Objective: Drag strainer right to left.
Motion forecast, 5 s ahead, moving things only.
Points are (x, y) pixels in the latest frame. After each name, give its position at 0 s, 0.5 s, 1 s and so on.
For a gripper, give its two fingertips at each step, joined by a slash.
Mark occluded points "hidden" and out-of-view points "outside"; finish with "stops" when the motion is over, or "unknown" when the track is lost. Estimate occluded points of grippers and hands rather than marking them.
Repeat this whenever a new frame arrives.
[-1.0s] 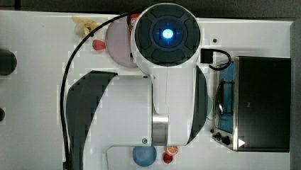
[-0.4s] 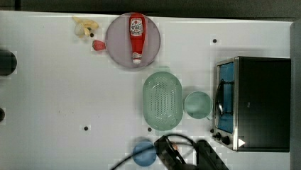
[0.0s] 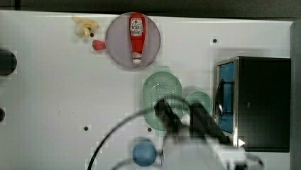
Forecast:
green oval strainer: (162, 101) (162, 101) (162, 101) (161, 101) (153, 103) (144, 101) (124, 104) (108, 103) (95, 99) (83, 97) (75, 98)
gripper: (185, 135)/(165, 107) (166, 117)/(157, 96) (159, 107)/(154, 88) (153, 106)/(150, 88) (146, 111)/(143, 92) (132, 112)/(130, 93) (109, 113)/(109, 94) (92, 109)/(92, 91) (80, 107)/(81, 88) (68, 104)/(70, 85) (60, 106)/(62, 87)

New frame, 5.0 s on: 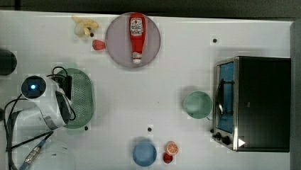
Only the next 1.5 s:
green oval strainer: (74, 98) (66, 96) stops
gripper: (60, 105)/(61, 86) (53, 107)/(54, 88) (70, 110)/(66, 92) (104, 81)/(93, 57)

